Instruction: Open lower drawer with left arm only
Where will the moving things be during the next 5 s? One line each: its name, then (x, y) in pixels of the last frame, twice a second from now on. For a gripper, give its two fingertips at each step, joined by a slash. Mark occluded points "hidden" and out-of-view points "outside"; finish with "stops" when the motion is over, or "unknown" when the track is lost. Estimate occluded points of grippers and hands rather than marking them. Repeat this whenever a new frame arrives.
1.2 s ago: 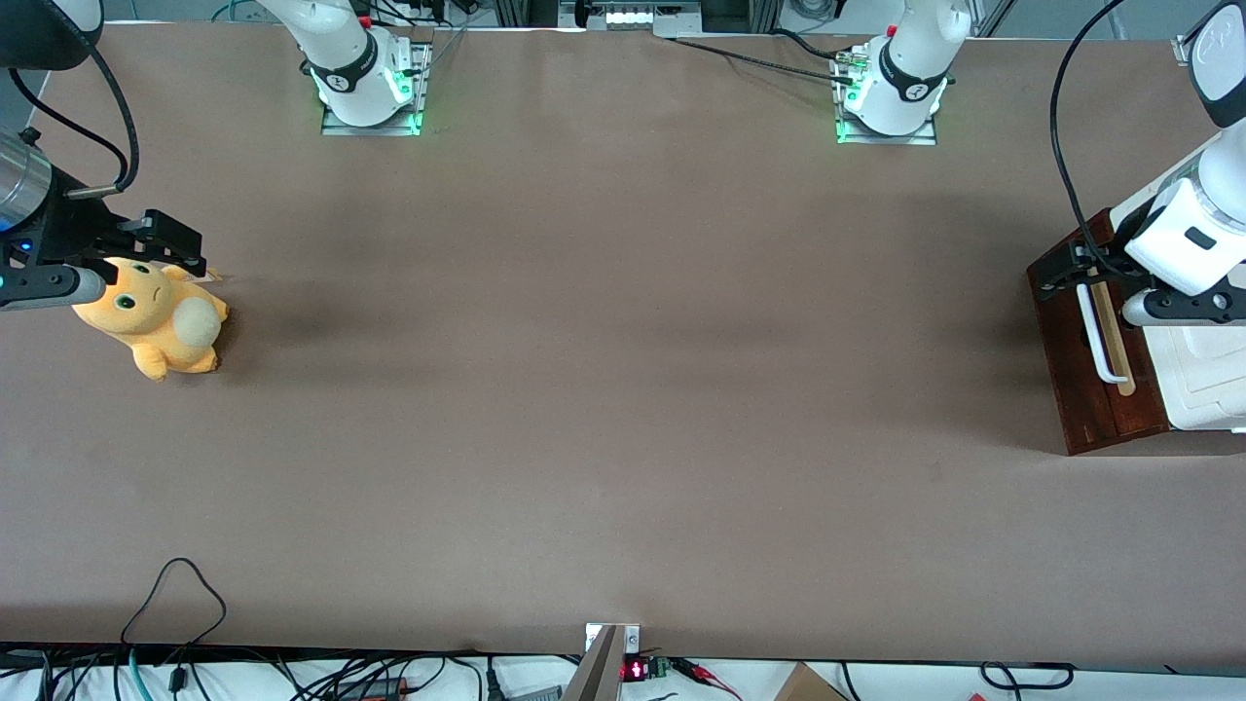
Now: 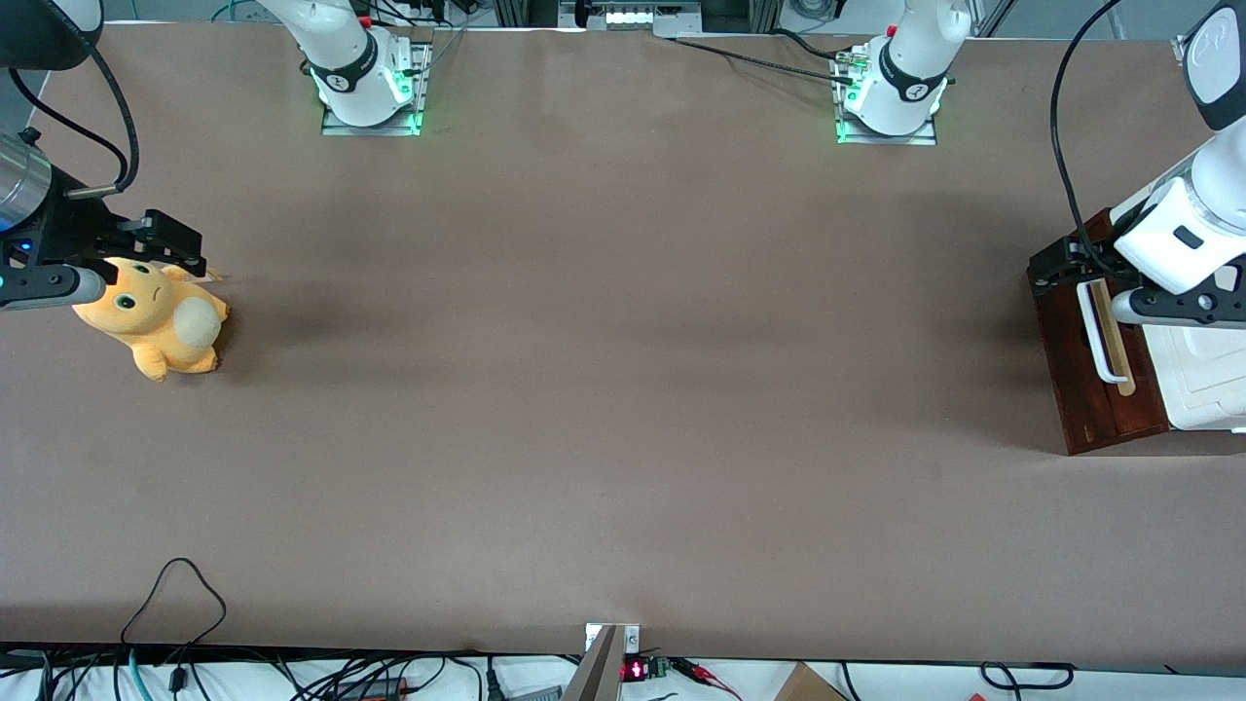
gripper: (1036, 289)/(1114, 294) (1056, 299)/(1140, 302) (1070, 323)/(1152, 314) (1047, 326)/(1108, 312) (1049, 321)/(1094, 305) (1074, 330)/(1114, 317) (1088, 331)/(1120, 320) (1097, 331)/(1124, 322) (1102, 331)/(1125, 324) stops

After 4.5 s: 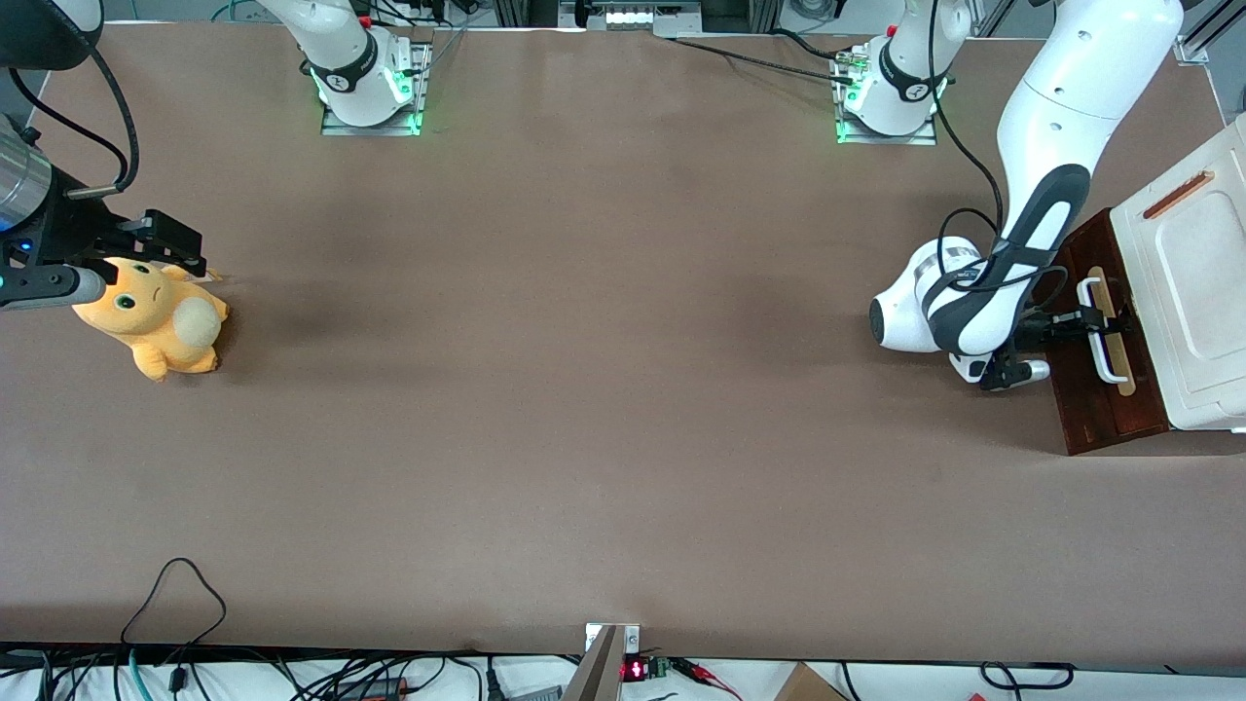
lower wooden drawer with white handle: (1174, 331) (1170, 331) (1167, 331) (1144, 332) (1123, 333) stops
gripper: (1107, 331)/(1122, 326) (1109, 331)/(1118, 328) (1106, 332)/(1114, 329) (1064, 337)/(1072, 334) (1053, 338)/(1061, 335) (1026, 353)/(1042, 348) (988, 352)/(1032, 336) (953, 354)/(1014, 337) (973, 318)/(1046, 306) (1025, 276)/(1099, 273) (1019, 268)/(1094, 269)

